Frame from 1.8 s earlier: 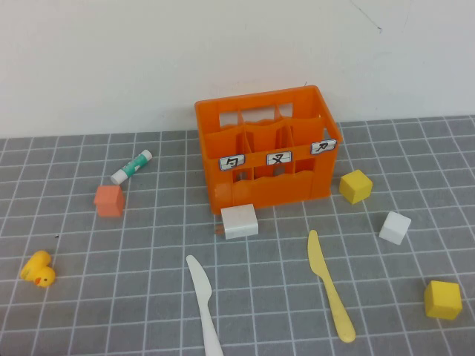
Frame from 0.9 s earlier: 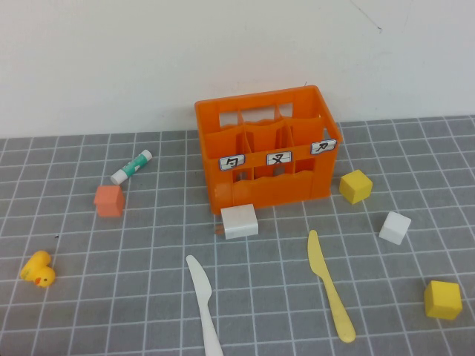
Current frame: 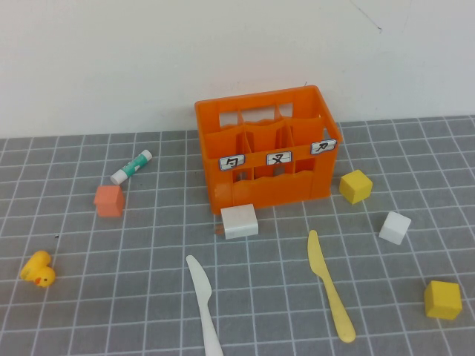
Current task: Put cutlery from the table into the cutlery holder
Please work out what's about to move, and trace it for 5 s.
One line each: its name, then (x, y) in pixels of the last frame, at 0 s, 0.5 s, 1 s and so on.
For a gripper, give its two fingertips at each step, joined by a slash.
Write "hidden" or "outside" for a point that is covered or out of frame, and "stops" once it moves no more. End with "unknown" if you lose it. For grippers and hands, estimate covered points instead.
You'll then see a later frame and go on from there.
white plastic knife: (204, 307) (204, 307) (204, 307) (204, 307) (204, 307) (204, 307) (204, 307) (204, 307) (204, 304) (207, 294) (208, 292)
robot's left gripper: outside outside outside (3, 299)/(3, 299) (82, 304)/(82, 304) (149, 324)/(149, 324) (181, 304)/(187, 304) (188, 318)/(213, 319) (193, 323)/(210, 324) (200, 297)/(211, 299) (195, 295)/(215, 298)

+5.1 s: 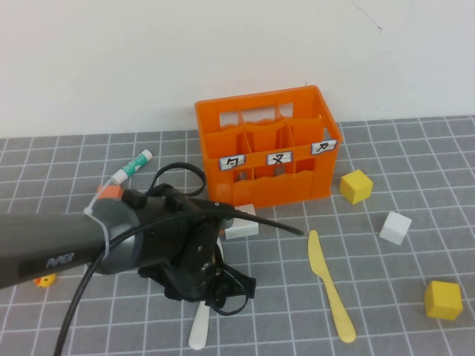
white plastic knife: (208, 292) (204, 291) (203, 273) (198, 293) (199, 302) (219, 291) (225, 287) (226, 287) (224, 289) (223, 294) (220, 291)
white rectangular block: (239, 221) (239, 221) (239, 221) (239, 221) (239, 221) (240, 221) (240, 221) (240, 221) (240, 221) (249, 222) (249, 222)
robot's left gripper: (196, 296)/(215, 299) (202, 299)/(209, 300) (203, 274)/(210, 275) (207, 256)/(207, 256) (182, 308)/(189, 308) (195, 291)/(202, 292) (214, 276)/(221, 275) (212, 279)/(236, 275) (217, 284)/(231, 284) (224, 291)/(229, 292) (219, 284)/(225, 285)

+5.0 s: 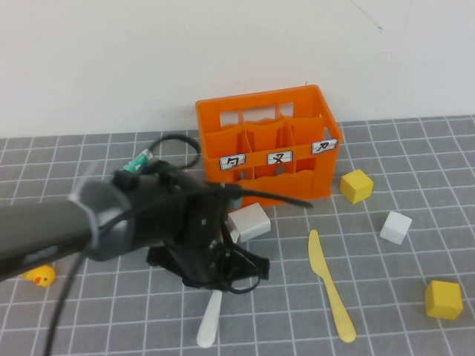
white plastic knife: (220, 291) (243, 210) (267, 129) (364, 159) (447, 184) stops
robot's left gripper: (219, 284)/(225, 285) (221, 230)/(227, 230) (262, 142)/(268, 142) (317, 35)/(319, 35) (332, 36)/(332, 36) (298, 60)/(298, 60) (154, 90)/(154, 90) (75, 248)/(76, 248) (82, 311)/(82, 312) outside outside

